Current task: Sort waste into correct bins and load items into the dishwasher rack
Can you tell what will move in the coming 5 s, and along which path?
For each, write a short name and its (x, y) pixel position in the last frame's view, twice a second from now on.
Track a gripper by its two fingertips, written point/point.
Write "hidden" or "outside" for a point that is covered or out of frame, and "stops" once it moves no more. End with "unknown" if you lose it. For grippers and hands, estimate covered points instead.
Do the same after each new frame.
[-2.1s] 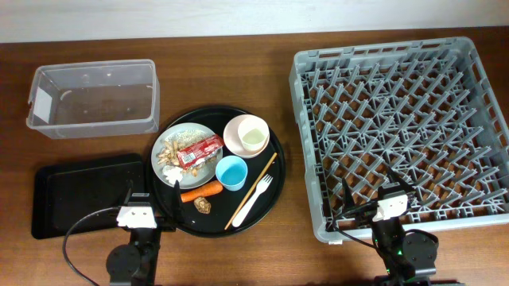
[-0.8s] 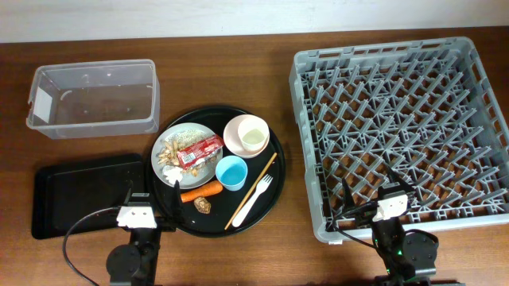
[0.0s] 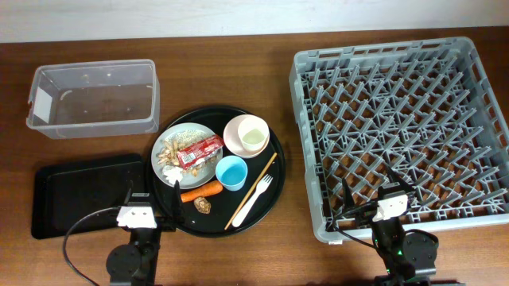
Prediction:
robot's left gripper: (133, 182)/(176, 182) (135, 185)/(178, 185) (128, 176)/(173, 176) (127, 153)/(172, 152) (146, 166)/(185, 165) (162, 174)/(189, 173) (168, 175)/(184, 174) (173, 178)/(178, 178) (173, 170)/(173, 170) (159, 141)/(159, 141) (127, 96)/(135, 95)

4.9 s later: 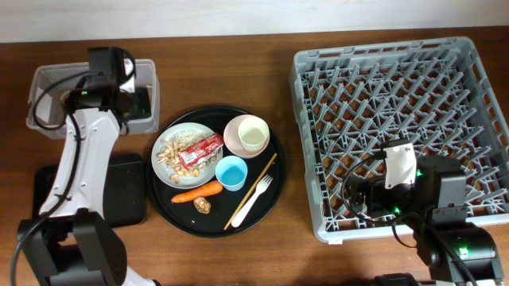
red snack wrapper: (200, 150) (200, 150) (200, 150) (200, 150) (202, 149) (200, 149) (194, 141) (174, 110) (130, 71) hidden hidden
robot's left gripper: (131, 105)/(136, 105) (119, 100)/(149, 97) (156, 133)/(185, 132) (172, 152)/(199, 154) (183, 159)/(191, 160) (186, 164)/(186, 164) (181, 155)/(181, 155) (166, 129)/(166, 129) (118, 97)/(132, 96) (149, 91)/(171, 91) (236, 126)/(251, 130)

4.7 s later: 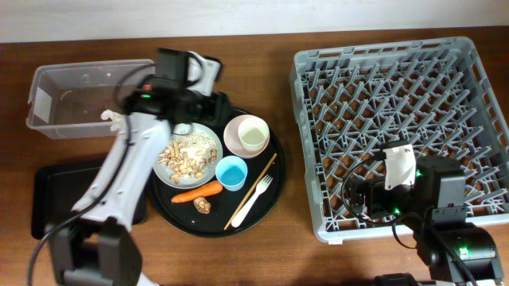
white paper cup: (253, 133) (258, 120) (265, 109) (282, 119) (288, 125) (290, 126) (297, 126) (367, 127) (404, 144) (440, 161) (467, 173)
pink bowl: (246, 137) (251, 140) (255, 143) stops
robot's left gripper: (214, 104)/(233, 109) (243, 131)/(243, 131) (253, 104)/(253, 104) (268, 110)/(268, 110) (275, 119)/(275, 119) (279, 123)/(279, 123) (269, 125)/(275, 126) (175, 134)/(186, 135) (163, 135)/(174, 135) (163, 135)/(175, 135) (171, 139)/(184, 139)
robot's right gripper: (344, 181)/(384, 172) (344, 181)/(384, 172) (337, 151)/(377, 137) (299, 164)/(305, 129) (298, 154)/(305, 119) (299, 147)/(304, 123) (300, 142)/(306, 127) (374, 133)/(391, 137) (468, 149)/(488, 163) (474, 161)/(497, 182) (453, 144)/(480, 170)

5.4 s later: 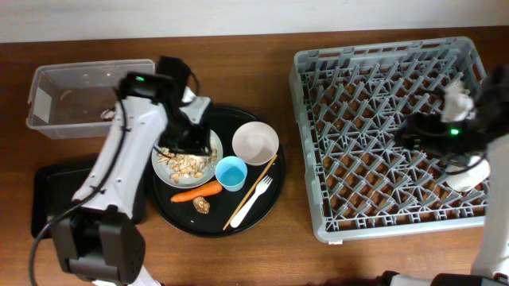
blue cup: (231, 172) (230, 173) (248, 152) (275, 110) (288, 120) (286, 120) (378, 108) (447, 116) (457, 132) stops
robot's left gripper: (197, 154)/(210, 155) (215, 175)/(218, 175) (217, 158)/(217, 158) (255, 106)/(255, 106) (268, 114)/(268, 114) (266, 114)/(269, 118) (194, 135)/(211, 136) (188, 136)/(206, 137) (188, 137)/(206, 138) (184, 138)/(203, 139) (159, 139)/(179, 137)
robot's right gripper: (392, 139)/(426, 150) (379, 142)/(415, 148) (378, 142)/(415, 149) (332, 131)/(344, 114) (294, 143)/(296, 114) (295, 136)/(296, 119) (380, 108)/(402, 108) (459, 124)/(480, 135) (448, 122)/(484, 144) (356, 101)/(393, 103) (280, 134)/(308, 128)

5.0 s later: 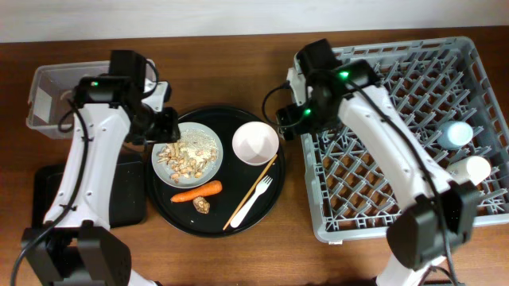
pink bowl: (255, 143) (256, 144) (259, 151) (264, 143) (267, 139) (270, 136) (322, 117) (470, 67) (444, 80) (417, 88) (406, 92)
robot's right gripper: (281, 134)/(310, 126) (274, 150)/(285, 148) (284, 144)/(284, 144) (291, 112)/(307, 109) (277, 132)/(290, 129) (284, 138)/(284, 138) (345, 80)/(345, 80) (483, 73)/(484, 73) (440, 90)/(440, 90) (402, 100)/(408, 100) (390, 92)/(421, 96)

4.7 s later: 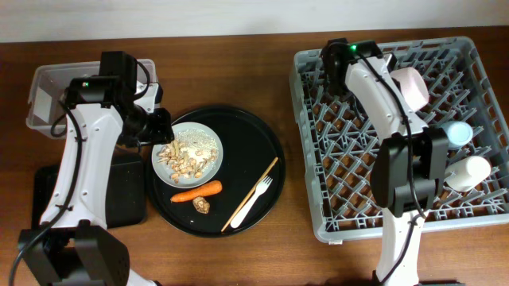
pink bowl: (409, 90) (403, 94) (397, 98) (391, 102) stops
wooden chopstick: (250, 195) (250, 195) (250, 195) (250, 195) (250, 195) (250, 195) (250, 195) (250, 195) (246, 191) (239, 186) (235, 183)
robot's left gripper: (153, 141)/(173, 139) (153, 141)/(173, 139) (153, 141)/(173, 139) (153, 142)/(174, 139) (166, 147)/(187, 146) (177, 148)/(197, 149) (151, 148)/(172, 146) stops
robot's right gripper: (385, 107)/(403, 105) (436, 86)/(474, 100) (431, 99)/(472, 112) (393, 127)/(433, 134) (379, 173)/(423, 182) (320, 171)/(360, 170) (236, 191)/(273, 189) (243, 170)/(271, 172) (243, 170)/(267, 172) (242, 166)/(258, 168) (236, 175)/(250, 179)

